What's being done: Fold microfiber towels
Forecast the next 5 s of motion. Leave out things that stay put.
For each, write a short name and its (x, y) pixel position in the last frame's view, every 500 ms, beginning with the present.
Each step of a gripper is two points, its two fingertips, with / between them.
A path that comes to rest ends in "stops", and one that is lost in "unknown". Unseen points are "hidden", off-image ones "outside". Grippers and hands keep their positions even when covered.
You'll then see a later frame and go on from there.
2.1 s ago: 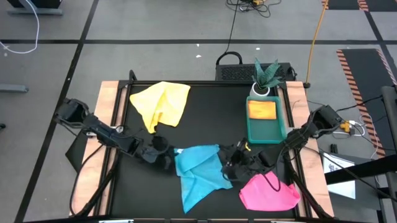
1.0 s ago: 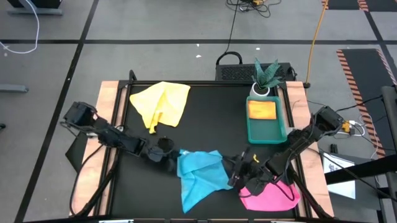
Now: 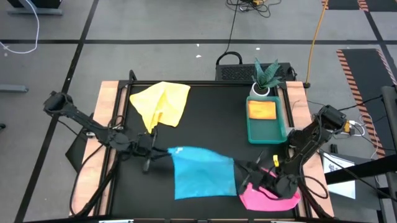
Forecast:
blue microfiber towel: (203, 174) (203, 160) (202, 145) (201, 134) (203, 134) (202, 141) (201, 151) stops
left gripper: (170, 151)/(171, 154) (172, 134)/(173, 136) (174, 116)/(174, 119) (175, 109)/(175, 111) (174, 140)/(174, 143) (172, 170)/(171, 173) (176, 184)/(176, 187) (175, 178)/(177, 186) (175, 175)/(178, 184) (175, 174)/(179, 182) (175, 174)/(180, 181)
right gripper: (234, 160)/(233, 162) (232, 139)/(231, 142) (229, 118)/(229, 121) (227, 108)/(227, 111) (225, 145)/(225, 148) (225, 173)/(225, 176) (224, 186)/(223, 189) (224, 185)/(229, 191) (225, 180)/(228, 190) (227, 175)/(226, 189) (228, 173)/(225, 187)

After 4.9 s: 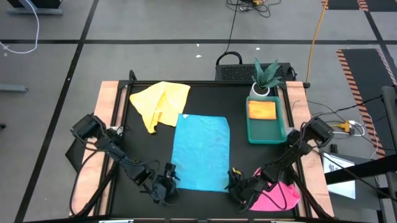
blue microfiber towel: (201, 153) (201, 152) (200, 151) (200, 155) (204, 172) (204, 163) (203, 154) (204, 155) (203, 155) (205, 152) (206, 149)
left gripper: (175, 173)/(181, 180) (175, 174)/(179, 181) (172, 177)/(176, 180) (170, 182)/(171, 185) (172, 189)/(173, 191) (176, 161)/(176, 163) (180, 133)/(179, 135) (177, 150)/(177, 152) (176, 152)/(176, 154) (179, 137)/(179, 139) (181, 130)/(181, 132)
right gripper: (228, 172)/(225, 188) (226, 177)/(225, 181) (229, 176)/(228, 179) (231, 185)/(230, 187) (233, 195)/(231, 198) (233, 169)/(232, 172) (233, 142)/(233, 146) (233, 164)/(232, 167) (233, 163)/(232, 166) (234, 142)/(234, 145) (234, 134)/(234, 137)

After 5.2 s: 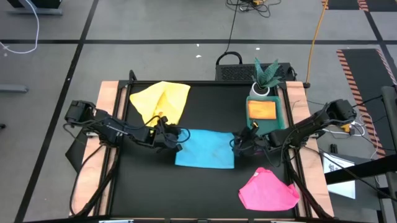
blue microfiber towel: (205, 149) (207, 156) (206, 154) (206, 149) (206, 149) (206, 148) (206, 148) (206, 148) (205, 148) (203, 146) (200, 144)
left gripper: (181, 129)/(181, 131) (181, 161)/(181, 164) (180, 150)/(180, 152) (180, 132)/(179, 135) (183, 131)/(180, 136) (186, 129)/(181, 136) (185, 127)/(181, 135) (182, 125)/(182, 134) (182, 130)/(179, 137) (178, 133)/(177, 138) (174, 132)/(174, 135)
right gripper: (233, 133)/(233, 136) (239, 174)/(238, 176) (234, 157)/(234, 159) (232, 136)/(232, 139) (231, 137)/(232, 139) (230, 137)/(231, 139) (230, 139)/(231, 142) (227, 144)/(229, 146) (226, 146)/(228, 148) (226, 145)/(228, 147) (225, 141)/(226, 145)

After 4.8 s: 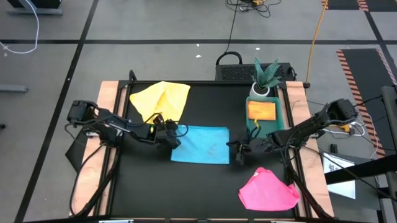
blue microfiber towel: (201, 145) (199, 144) (201, 153) (202, 161) (201, 163) (202, 163) (203, 163) (202, 163) (202, 162) (205, 166) (208, 168)
left gripper: (175, 132)/(174, 136) (174, 131)/(173, 135) (175, 145)/(175, 149) (175, 155)/(176, 159) (174, 151)/(174, 155) (177, 149)/(176, 154) (178, 151)/(177, 155) (177, 154)/(176, 159) (175, 157)/(176, 162) (177, 153)/(178, 158) (180, 152)/(181, 158)
right gripper: (226, 143)/(228, 146) (222, 139)/(222, 144) (221, 139)/(221, 145) (221, 142)/(222, 148) (223, 152)/(223, 157) (223, 156)/(223, 161) (224, 159)/(223, 165) (224, 163)/(224, 168) (224, 166)/(224, 172) (229, 171)/(228, 177) (222, 165)/(219, 169)

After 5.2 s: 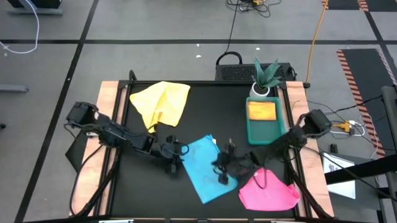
blue microfiber towel: (208, 168) (205, 164) (205, 160) (205, 159) (205, 160) (204, 160) (204, 160) (204, 161) (204, 161) (204, 162) (207, 165)
left gripper: (181, 152)/(182, 160) (182, 148)/(182, 155) (188, 152)/(188, 160) (190, 168)/(193, 178) (187, 177)/(189, 186) (186, 176)/(187, 184) stops
right gripper: (216, 159)/(212, 164) (213, 134)/(213, 139) (212, 149)/(216, 156) (217, 169)/(216, 176) (224, 177)/(221, 186) (225, 179)/(221, 187) (225, 178)/(221, 186) (225, 180)/(220, 187) (220, 184)/(222, 190) (221, 185)/(221, 190) (227, 186)/(224, 190)

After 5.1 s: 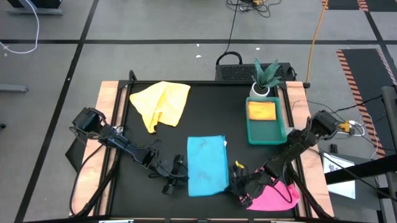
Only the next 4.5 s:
blue microfiber towel: (208, 166) (208, 166) (208, 167) (208, 168) (208, 168) (207, 166) (206, 165) (202, 163) (203, 158) (207, 153)
left gripper: (187, 177)/(187, 183) (187, 177)/(187, 183) (187, 177)/(187, 183) (189, 174)/(188, 181) (196, 161)/(196, 168) (194, 152)/(194, 158) (188, 145)/(188, 150) (183, 146)/(183, 150) (184, 143)/(184, 148) (187, 138)/(186, 144)
right gripper: (228, 186)/(225, 190) (223, 182)/(222, 189) (227, 172)/(225, 193) (229, 176)/(227, 188) (228, 181)/(226, 192) (226, 181)/(224, 192) (222, 177)/(219, 187) (208, 159)/(205, 163) (211, 133)/(210, 138) (217, 135)/(216, 141)

